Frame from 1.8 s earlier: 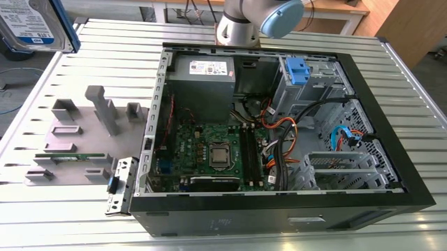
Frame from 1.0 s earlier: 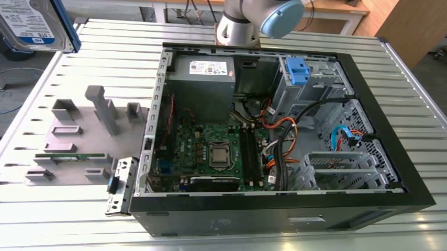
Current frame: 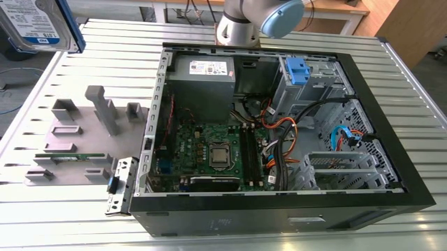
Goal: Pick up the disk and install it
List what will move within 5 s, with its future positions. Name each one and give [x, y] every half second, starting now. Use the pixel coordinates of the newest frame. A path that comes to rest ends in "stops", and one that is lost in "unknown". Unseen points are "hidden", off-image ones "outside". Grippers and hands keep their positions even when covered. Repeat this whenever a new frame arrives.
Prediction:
hard drive in blue caddy: [37, 21] [39, 21] [40, 21] [42, 21] [43, 21] [45, 21] [46, 21] [47, 21] [48, 21] stops

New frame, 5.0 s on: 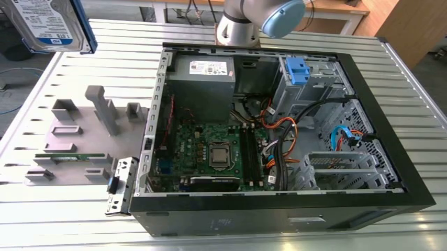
hard drive in blue caddy: [51, 21] [52, 21] [55, 21] [58, 21] [64, 21] [70, 22] [75, 22] [80, 22] [86, 22] [91, 22] [96, 22]

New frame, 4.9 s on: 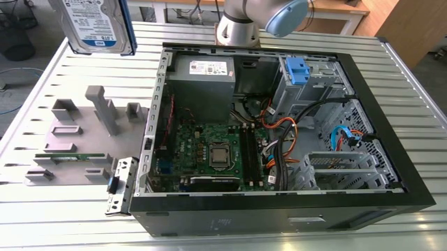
hard drive in blue caddy: [95, 22] [101, 22] [106, 22] [111, 22] [117, 22] [123, 22] [128, 22] [133, 22] [139, 22] [144, 22] [149, 22]

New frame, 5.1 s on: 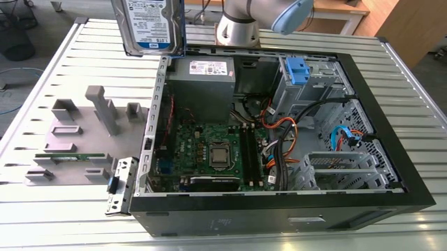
hard drive in blue caddy: [150, 22] [155, 22] [160, 22] [165, 23] [170, 23] [176, 23] [182, 23] [187, 23] [192, 23] [196, 23] [200, 23]

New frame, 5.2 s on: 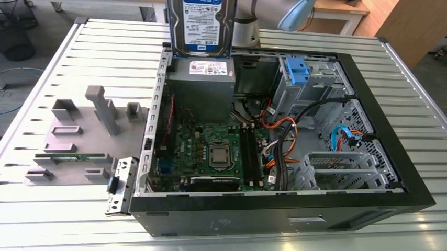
hard drive in blue caddy: [202, 23] [207, 23] [211, 23] [216, 24] [220, 24] [222, 24] [223, 24] [223, 24] [225, 24] [226, 24] [229, 24]

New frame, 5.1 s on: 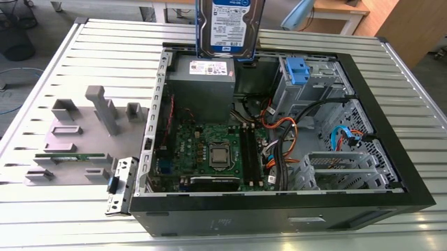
hard drive in blue caddy: [230, 24] [233, 24] [236, 24] [240, 24] [243, 24] [245, 24] [247, 24] [248, 24] [250, 24] [253, 24] [256, 24]

